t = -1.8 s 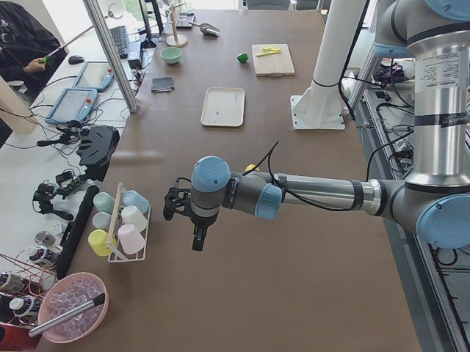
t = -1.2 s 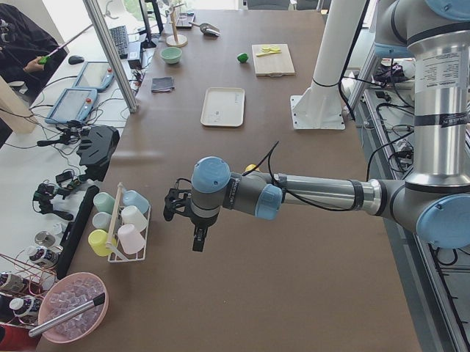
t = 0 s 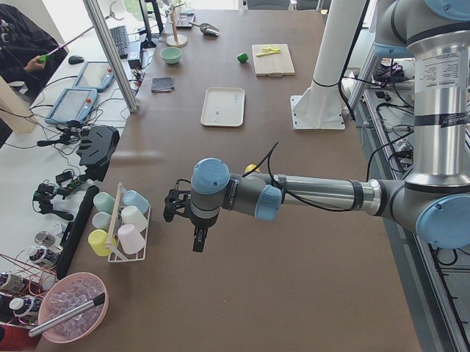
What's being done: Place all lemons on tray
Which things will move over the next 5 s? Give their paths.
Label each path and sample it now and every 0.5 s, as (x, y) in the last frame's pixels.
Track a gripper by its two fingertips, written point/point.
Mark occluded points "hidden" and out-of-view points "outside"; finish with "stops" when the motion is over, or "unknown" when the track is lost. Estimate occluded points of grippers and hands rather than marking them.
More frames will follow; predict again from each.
robot's left gripper: (198, 247)/(203, 221) (195, 243)/(201, 217) (190, 232)/(197, 207) (180, 222)/(189, 199) (178, 217)/(186, 194) (184, 201)/(192, 179) (193, 186)/(201, 166) (195, 182)/(203, 162) stops
robot's right gripper: (245, 8)/(245, 2) (244, 7)/(244, 2) (238, 6)/outside (236, 9)/(233, 3) (233, 21)/(230, 16) (234, 38)/(232, 33) (238, 48)/(235, 42) (239, 58)/(236, 52) (239, 64)/(236, 57) (242, 65)/(239, 59) (247, 62)/(243, 56)

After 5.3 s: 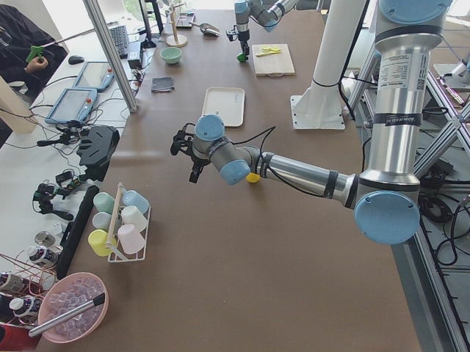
green lime: (242, 58) (239, 57) (236, 56) (233, 56) (230, 55) (226, 55) (224, 55) (224, 57) (223, 59) (223, 61) (223, 64)
robot's left gripper: (194, 180)/(202, 160) (193, 176)/(201, 157) (195, 172)/(204, 154) (202, 167)/(214, 152) (213, 165)/(228, 153) (228, 164)/(244, 154) (233, 168)/(250, 159) (237, 171)/(254, 163) (239, 173)/(256, 165) (242, 176)/(258, 168) (248, 174)/(261, 166)
robot's right gripper: (247, 62)/(244, 58) (246, 63)/(244, 60) (241, 61)/(240, 58) (237, 60)/(236, 58) (233, 59)/(233, 57) (230, 59)/(230, 57) (227, 61)/(228, 59) (226, 64)/(227, 61) (226, 65)/(227, 62) (226, 67)/(228, 64) (226, 69)/(228, 67)

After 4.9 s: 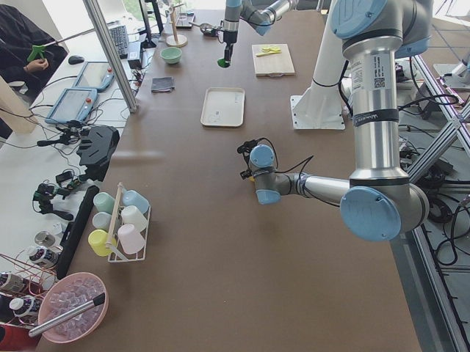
yellow lemon: (252, 174) (241, 146) (231, 120) (231, 114) (230, 108) (228, 106) (226, 108) hidden hidden hidden hidden
green lime: (223, 63) (224, 70) (226, 76) (226, 81) (227, 87) (226, 92) (224, 96) stops
robot's left gripper: (247, 176)/(260, 169) (246, 152)/(256, 141) (228, 127)/(232, 114) (227, 110)/(230, 99) (229, 113)/(230, 102) (228, 115)/(230, 104) (224, 116)/(226, 105) (219, 116)/(222, 103) (202, 114)/(207, 100) (183, 144)/(193, 129) (173, 191)/(185, 173)
robot's right gripper: (226, 69)/(228, 66) (227, 76)/(228, 73) (229, 82)/(230, 79) (229, 88)/(230, 84) (231, 94)/(231, 90) (228, 96)/(229, 92) (223, 95)/(225, 87) (218, 88)/(220, 81) (215, 72)/(215, 66) (214, 59)/(214, 52) (217, 41)/(217, 36)

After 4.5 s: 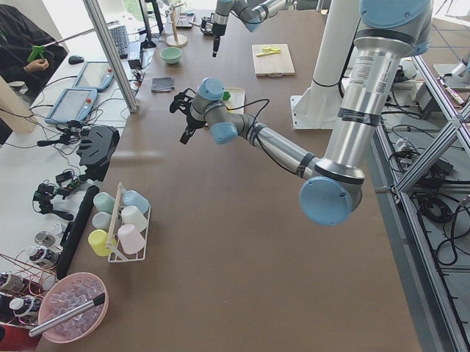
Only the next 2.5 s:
robot's left gripper: (183, 145)/(193, 130) (173, 192)/(185, 174) (185, 227)/(196, 206) (192, 227)/(201, 202) (194, 239)/(202, 213) (194, 240)/(202, 215)
robot's right gripper: (214, 58)/(214, 52) (217, 41)/(217, 36) (232, 26)/(230, 20) (243, 16)/(242, 11) (247, 12)/(246, 7) (248, 10)/(247, 4)

